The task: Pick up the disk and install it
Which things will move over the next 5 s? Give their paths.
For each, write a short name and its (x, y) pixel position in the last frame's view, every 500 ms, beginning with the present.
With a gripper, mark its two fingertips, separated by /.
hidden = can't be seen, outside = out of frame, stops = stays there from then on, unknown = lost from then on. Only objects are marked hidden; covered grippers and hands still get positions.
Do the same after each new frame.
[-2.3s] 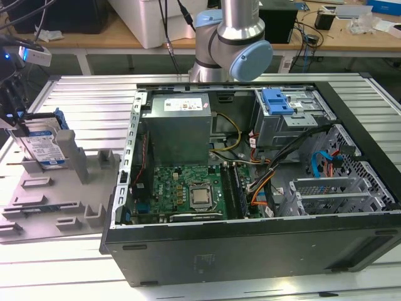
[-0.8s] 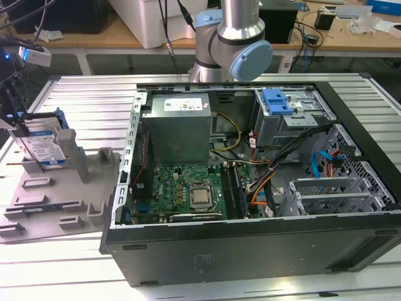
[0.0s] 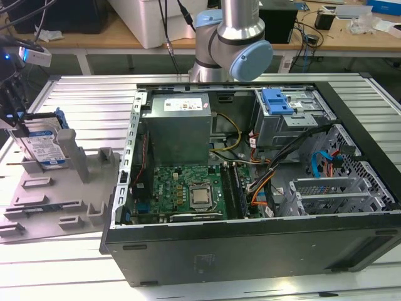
hard disk in blue caddy: (46, 141) (46, 141) (46, 141) (46, 141) (45, 139) (44, 138) (43, 136) (42, 134) (41, 133) (39, 131) (38, 129)
gripper: (26, 131)/(23, 140) (26, 131)/(23, 140) (26, 131)/(22, 140) (26, 131)/(22, 139) (25, 130)/(22, 138) (24, 127)/(20, 136) (23, 126)/(19, 134) (22, 124)/(17, 133) (21, 122)/(16, 131) (19, 120)/(15, 128) (17, 117)/(13, 126)

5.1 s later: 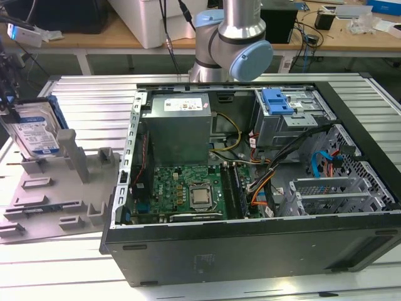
hard disk in blue caddy: (38, 129) (36, 127) (35, 125) (34, 123) (32, 121) (31, 119) (28, 114) (26, 110) (23, 105) (21, 101) (19, 97)
gripper: (17, 117)/(13, 126) (16, 115)/(12, 124) (14, 113)/(10, 122) (13, 111)/(8, 120) (11, 108)/(6, 117) (10, 105)/(4, 114) (7, 102)/(2, 111) (4, 97)/outside (0, 91)/outside outside outside

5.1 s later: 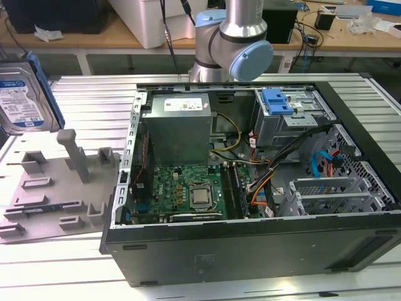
hard disk in blue caddy: (18, 97) (16, 91) (15, 86) (13, 80) (12, 74) (13, 69) (15, 65) (16, 60) (19, 58) (26, 56) (33, 55)
gripper: outside outside outside outside outside outside outside outside outside outside (5, 37)/outside

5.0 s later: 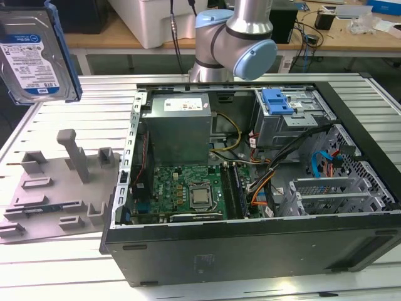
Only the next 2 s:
hard disk in blue caddy: (33, 55) (36, 56) (39, 56) (43, 56) (46, 57)
gripper: (5, 37)/outside (5, 37)/outside (5, 37)/outside (9, 37)/(3, 45) (17, 37)/(11, 45)

